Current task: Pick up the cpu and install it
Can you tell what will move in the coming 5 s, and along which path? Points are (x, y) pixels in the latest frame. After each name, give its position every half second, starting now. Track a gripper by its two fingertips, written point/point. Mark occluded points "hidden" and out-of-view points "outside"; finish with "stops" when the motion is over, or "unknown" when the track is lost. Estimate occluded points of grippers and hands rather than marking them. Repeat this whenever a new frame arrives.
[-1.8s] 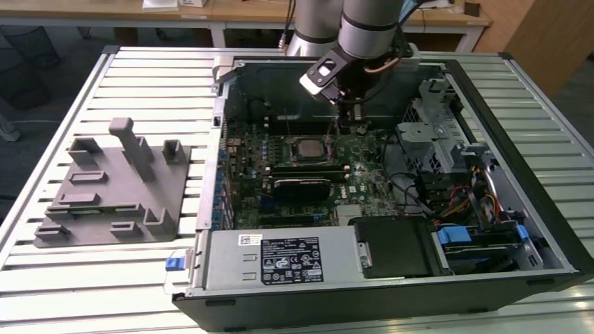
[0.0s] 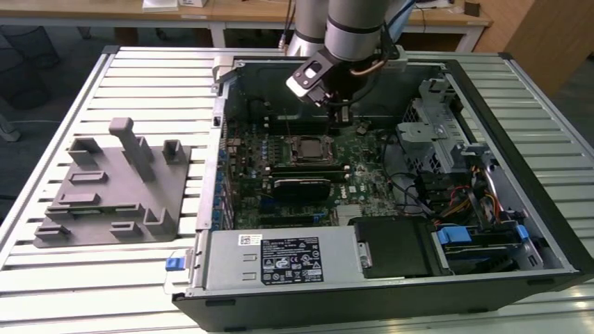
gripper: (332, 139)/(332, 138) (326, 140)/(326, 140) (322, 141)/(321, 141) (321, 141)/(321, 141) (315, 143)/(315, 142) (312, 144)/(312, 143) (312, 144)/(312, 144) (308, 145)/(308, 144) (304, 145)/(304, 145) stops

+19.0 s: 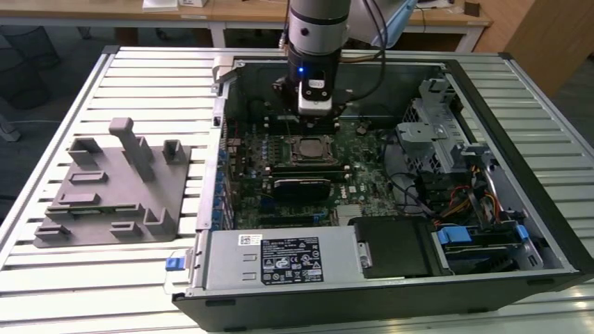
gripper: (304, 139)/(304, 139) (304, 139)/(303, 139) (304, 139)/(303, 139) (304, 140)/(303, 140) (304, 140)/(303, 140) (303, 138)/(303, 138) (303, 137)/(302, 137) (300, 138)/(300, 138) (296, 138)/(296, 138) (294, 136)/(294, 136) (289, 136)/(289, 136)

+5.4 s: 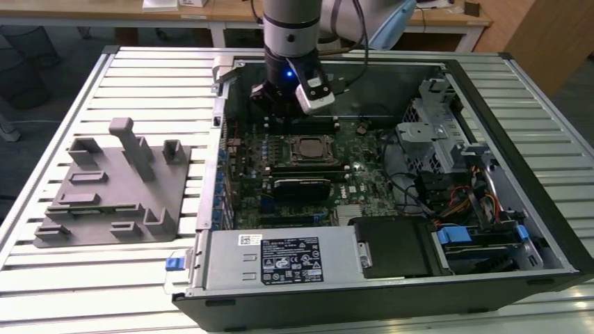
thin metal socket lever: (282, 126) (282, 126) (282, 126) (281, 126) (281, 126) (281, 126) (283, 125) (286, 125) (293, 126) (299, 128) (305, 129)

